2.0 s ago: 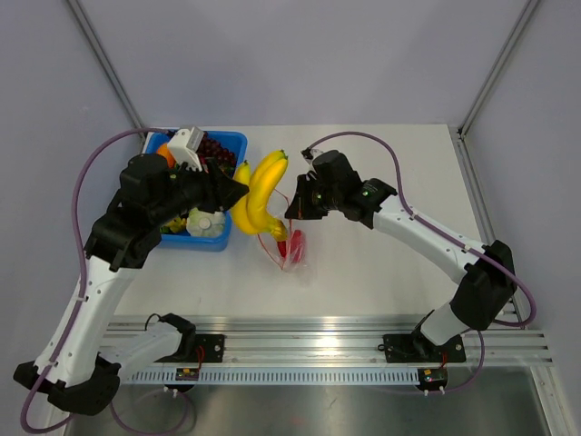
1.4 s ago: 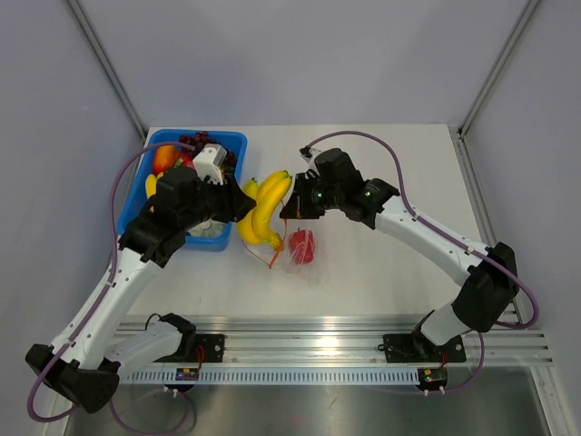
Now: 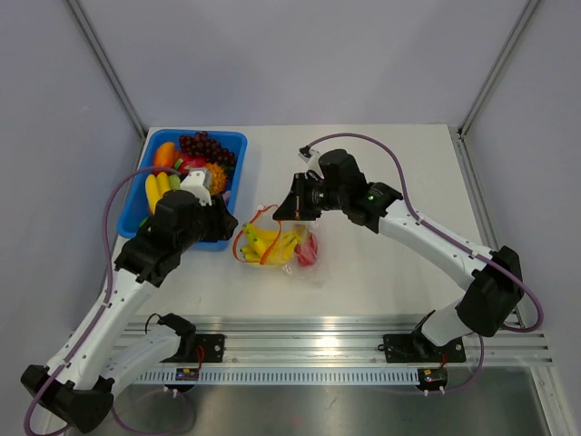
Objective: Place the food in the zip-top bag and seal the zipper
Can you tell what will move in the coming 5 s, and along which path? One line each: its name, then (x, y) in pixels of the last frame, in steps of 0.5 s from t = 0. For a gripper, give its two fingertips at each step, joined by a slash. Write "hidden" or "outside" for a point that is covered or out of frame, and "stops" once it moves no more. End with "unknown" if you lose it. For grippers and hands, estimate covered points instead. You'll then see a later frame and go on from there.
yellow banana bunch: (272, 243) (274, 242) (275, 242) (272, 239) (286, 231) (297, 219) (291, 214) (293, 226) (295, 232) (290, 220) (295, 239)
clear zip-top bag with orange zipper: (281, 243) (281, 243) (281, 242) (276, 235) (287, 224) (298, 211) (291, 204) (293, 214) (296, 220) (293, 207) (297, 228)
red bell pepper: (306, 249) (308, 249) (307, 249) (297, 249) hidden (336, 228) hidden (304, 217) (305, 216) (288, 193) (298, 207)
robot's left gripper: (221, 220)/(237, 220) (221, 241)/(239, 240) (236, 237)/(248, 235) (245, 224)/(245, 224) (259, 201)/(259, 201) (275, 225)/(275, 225) (277, 234)/(277, 234) (277, 201)/(277, 201) (279, 208)/(279, 208) (284, 225)/(284, 225) (286, 231)/(286, 231)
robot's right gripper: (275, 216)/(275, 216) (275, 215)/(275, 215) (276, 214)/(276, 214) (290, 213)/(290, 213) (300, 192)/(300, 192) (307, 210)/(307, 210) (308, 223)/(308, 223) (311, 194)/(311, 194) (313, 200)/(313, 200) (315, 226)/(315, 226) (318, 234)/(318, 234)

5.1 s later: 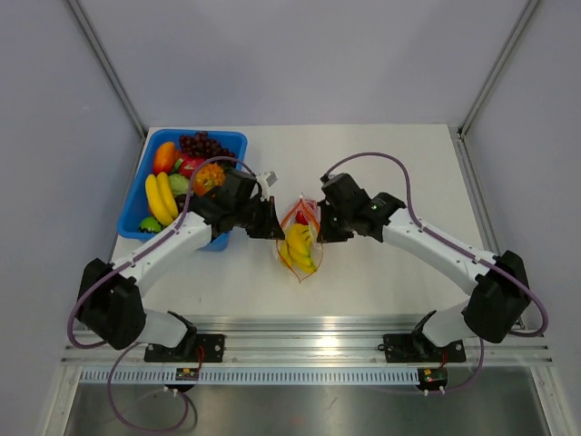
yellow banana bunch: (299, 248) (321, 239) (309, 233) (306, 230) (328, 253) (325, 254) (320, 251) (318, 252) stops
clear zip-top bag with orange zipper: (300, 238) (316, 224) (308, 219) (305, 214) (323, 237) (322, 244) (315, 241) (311, 242) stops
red bell pepper: (305, 216) (336, 218) (315, 207) (308, 206) (334, 230) (333, 229) (328, 225) (323, 225) (320, 226) stops
robot's left gripper: (285, 235)/(285, 235) (288, 203)/(288, 203) (286, 205)/(286, 205) (290, 223)/(290, 223) (302, 228)/(302, 228) (303, 222)/(304, 222) (250, 197)/(271, 201) (188, 198)/(209, 191) (182, 206)/(204, 196) (164, 172)/(187, 161) (166, 150)/(187, 150)
robot's right gripper: (319, 238)/(319, 238) (324, 199)/(324, 199) (329, 199)/(329, 199) (326, 222)/(326, 222) (334, 218)/(334, 218) (335, 213)/(335, 213) (320, 222)/(320, 222) (316, 222)/(316, 222) stops

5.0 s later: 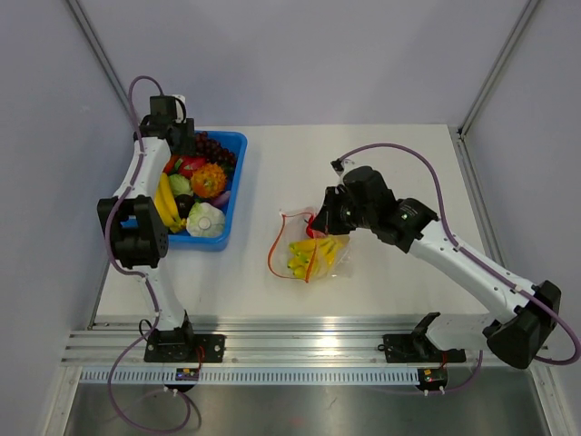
yellow banana bunch: (317, 255) (315, 254) (314, 253) (314, 253) (314, 253) (314, 254) (313, 254) (305, 250) (303, 248) (294, 247) (292, 248)
clear zip-top bag with orange zipper: (310, 245) (309, 245) (309, 244) (309, 244) (309, 244) (309, 245) (308, 244) (299, 240) (294, 238) (286, 238) (285, 239)
red bell pepper: (318, 227) (318, 227) (318, 227) (318, 227) (318, 227) (318, 227) (317, 228) (318, 226) (317, 225) (304, 225) (301, 226)
orange-red mango: (166, 160) hidden hidden hidden hidden hidden (174, 169) (210, 186) (251, 214) (269, 213) (279, 231)
robot's left gripper: (166, 150)/(187, 151) (157, 145)/(179, 150) (158, 153)/(179, 157) (154, 154)/(175, 158) (154, 157)/(171, 159) (138, 143)/(158, 142) (159, 154)/(180, 153) (199, 175)/(217, 179) (245, 206)/(258, 209) (262, 204)/(274, 206) (275, 224)/(287, 225)
robot's right gripper: (313, 225)/(313, 225) (305, 224)/(305, 224) (305, 225)/(305, 225) (303, 226)/(303, 226) (303, 226)/(303, 226) (305, 225)/(305, 225) (303, 227)/(303, 227) (282, 217)/(282, 217) stops

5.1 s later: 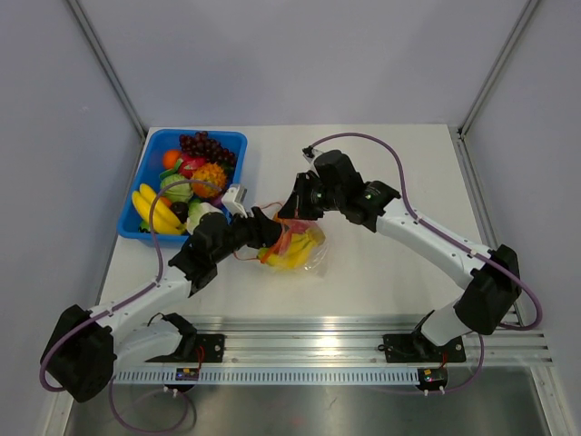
red bell pepper: (300, 226) (300, 231) (300, 235) stops
orange-red mango: (281, 235) (287, 234) (294, 234) stops
dark purple round fruit: (179, 211) hidden hidden hidden (179, 211) (179, 211) (179, 211) (178, 211) (176, 211) (169, 215) (164, 218)
blue bin of toy produce: (184, 189) (184, 189) (184, 189) (184, 189) (184, 189) (184, 189) (184, 189) (183, 189) (182, 190) (175, 194) (172, 197)
robot's left gripper: (275, 224)/(288, 226) (251, 214)/(276, 222) (198, 191)/(234, 191) (157, 205)/(190, 196) (155, 216)/(187, 204) (145, 216)/(170, 198) (168, 206)/(190, 190) (156, 215)/(182, 202) (165, 199)/(192, 193) (159, 215)/(184, 209) (164, 218)/(177, 215)
robot's right gripper: (280, 215)/(280, 215) (282, 215)/(282, 215) (287, 218)/(287, 218) (293, 222)/(293, 222) (293, 222)/(293, 222) (294, 225)/(294, 225) stops

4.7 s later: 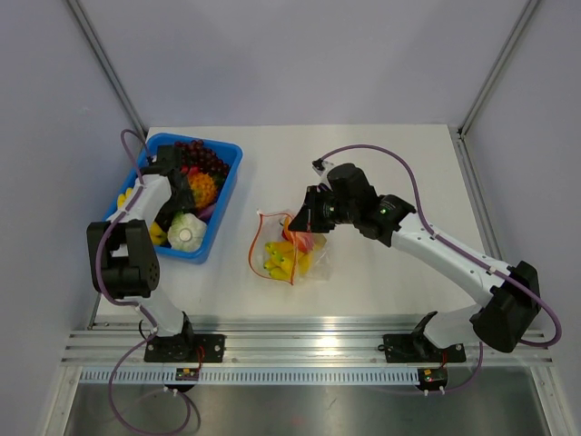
dark purple round fruit: (165, 218) (163, 218) (163, 218) (160, 219) (162, 222) (168, 222) (167, 222) (162, 223) (162, 223) (167, 210) (177, 196)
robot's left gripper: (157, 217)/(182, 210) (166, 214)/(176, 211) (153, 211)/(174, 203) (151, 218)/(177, 210) (162, 223)/(178, 218) (167, 204)/(174, 202) (152, 186)/(164, 180) (164, 221)/(183, 214) (166, 228)/(187, 219) (167, 225)/(184, 217) (155, 204)/(174, 195)

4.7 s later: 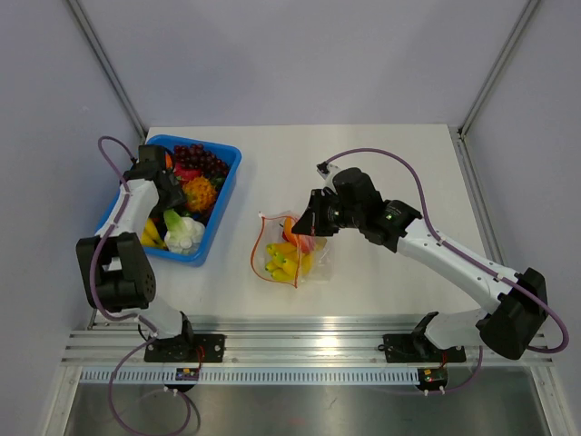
yellow banana bunch: (291, 260) (291, 258) (290, 255) (284, 247) (283, 245) (285, 247) (287, 249) (288, 250) (287, 249) (282, 243) (283, 241)
clear zip-top bag with orange zipper: (291, 249) (290, 247) (286, 243) (276, 236) (276, 236) (279, 241) (282, 242) (285, 242) (286, 240) (282, 231) (283, 230)
red bell pepper: (300, 239) (300, 237) (299, 234) (296, 225) (297, 226) (301, 230) (305, 234) (305, 235) (302, 231) (291, 219) (290, 221)
orange-red mango: (297, 235) (296, 234) (295, 232) (291, 226) (291, 226) (295, 228) (296, 229) (295, 229) (292, 227) (281, 220) (281, 220)
dark purple round fruit: (172, 200) (180, 194) (192, 191) (225, 211) (254, 224) (282, 237) (298, 247) (303, 249) (304, 249) hidden hidden
robot's left gripper: (161, 214)/(178, 205) (158, 204)/(177, 195) (187, 188)/(206, 183) (217, 213)/(234, 210) (253, 219)/(269, 217) (265, 219)/(284, 216) (256, 211)/(268, 212) (250, 224)/(267, 225) (264, 219)/(264, 219) stops
robot's right gripper: (294, 230)/(294, 230) (294, 230)/(294, 230) (280, 218)/(280, 218) (269, 206)/(269, 206) (271, 210)/(271, 210) (281, 215)/(281, 215) (285, 218)/(285, 218) (293, 226)/(293, 226) (287, 240)/(306, 233) (282, 280)/(306, 263) (293, 253)/(294, 253)

